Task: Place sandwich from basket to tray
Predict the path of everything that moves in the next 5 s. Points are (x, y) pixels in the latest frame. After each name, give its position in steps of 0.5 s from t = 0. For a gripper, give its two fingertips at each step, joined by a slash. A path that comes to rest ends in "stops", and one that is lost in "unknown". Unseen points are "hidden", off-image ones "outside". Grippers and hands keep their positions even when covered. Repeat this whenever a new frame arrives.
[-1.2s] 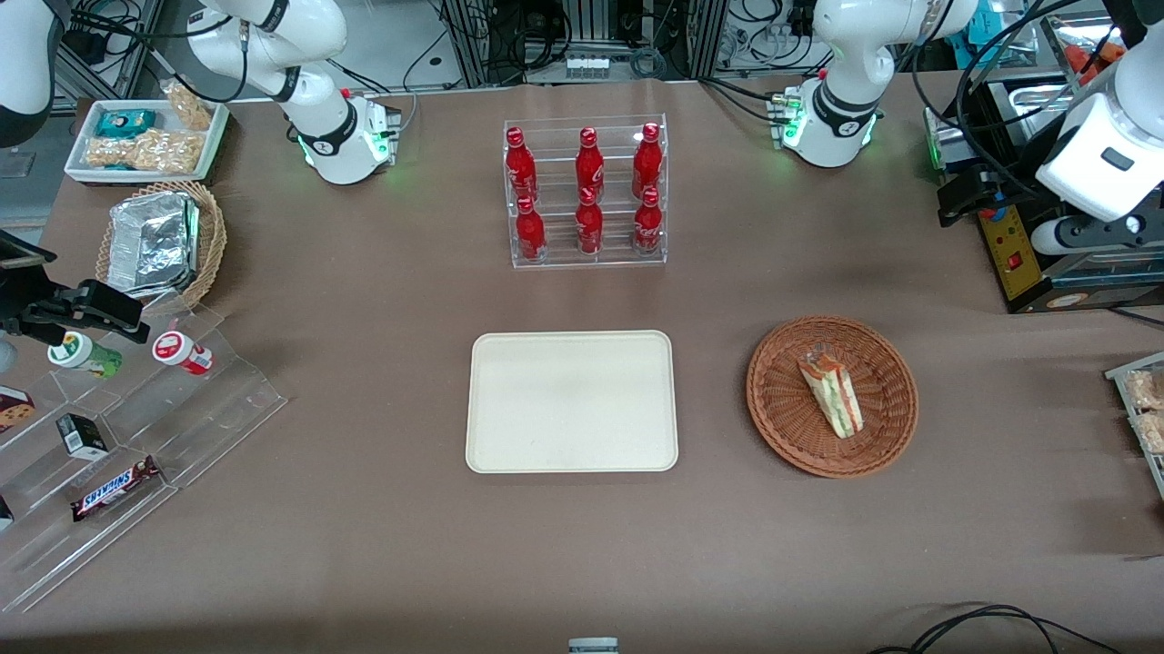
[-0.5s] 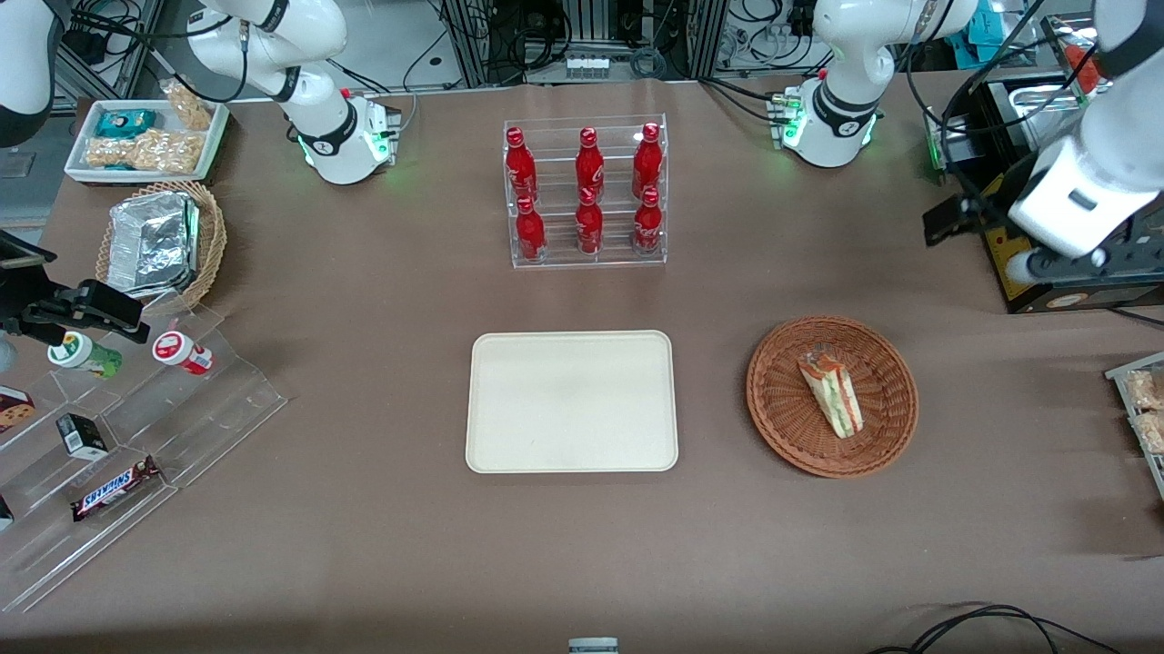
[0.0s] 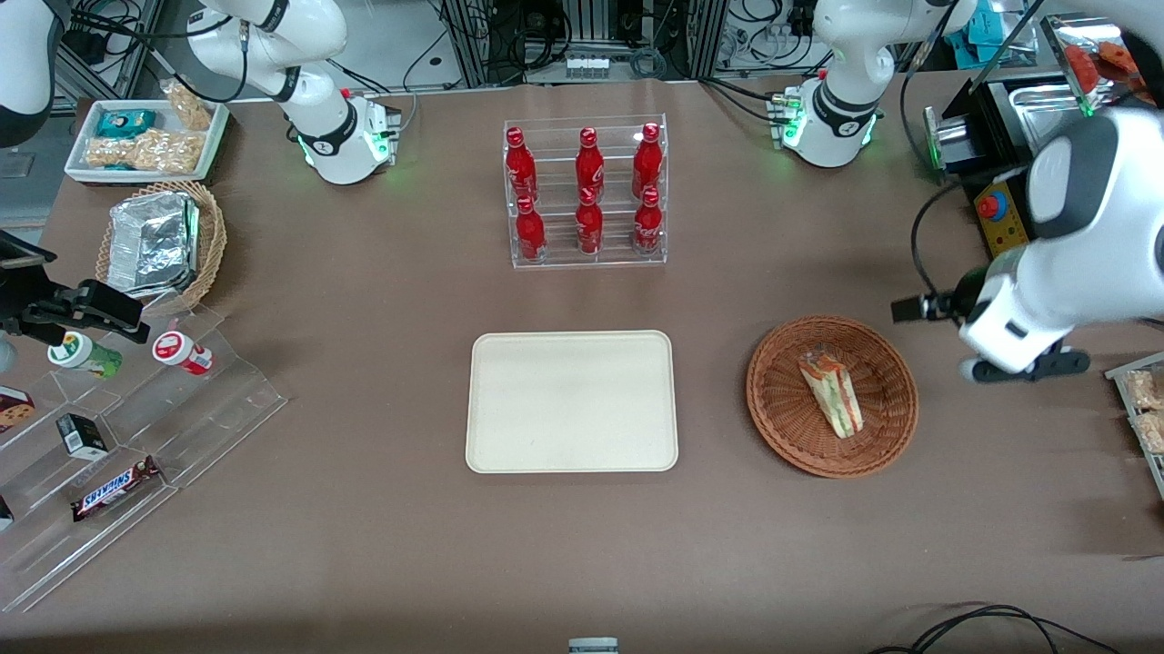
wrapped triangular sandwich: (831, 394) (831, 394) (831, 394) (831, 394) (807, 381) (781, 368) (762, 358) hidden (589, 387) (581, 389) (571, 392)
gripper: (898, 315)/(961, 307) (874, 380)/(926, 360) (840, 414)/(884, 389) (826, 408)/(868, 384) (816, 396)/(839, 381) (829, 378)/(839, 373) (719, 348)/(728, 347) (614, 340)/(623, 340) (588, 363)/(601, 364) (569, 380)/(582, 379) (549, 387)/(588, 383)

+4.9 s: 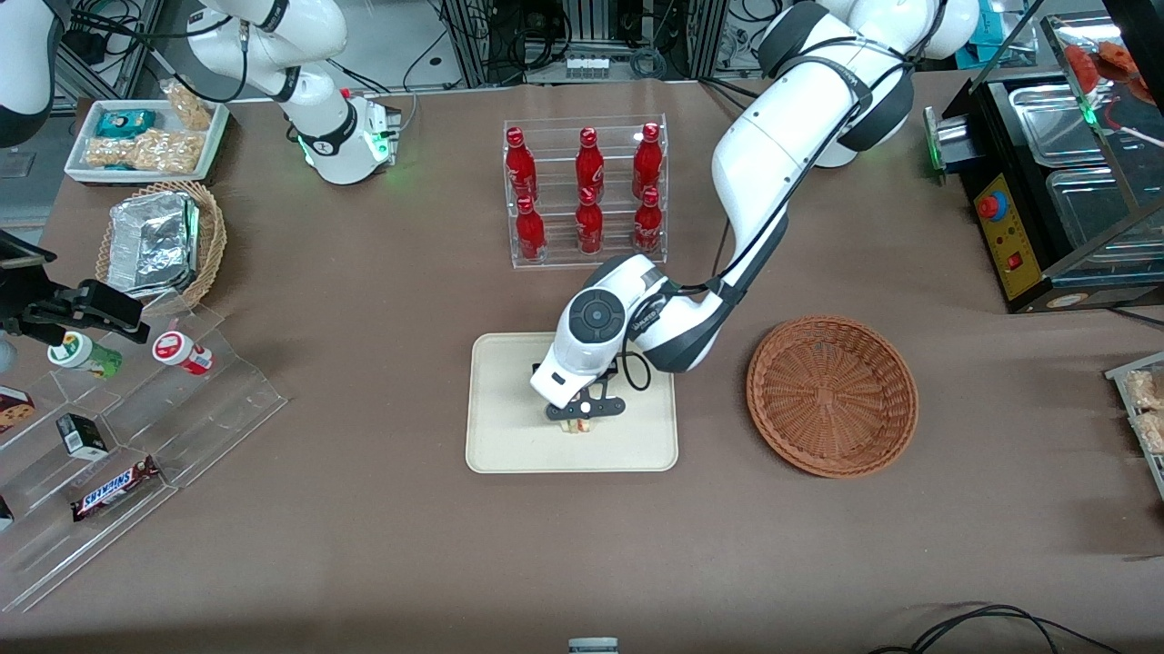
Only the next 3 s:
gripper: (554, 385)/(586, 382) (573, 383)/(626, 371) (794, 317)/(862, 299) (957, 256)/(1037, 245) (953, 214)/(1033, 206) (954, 184)/(1034, 178) (959, 190)/(1039, 184)

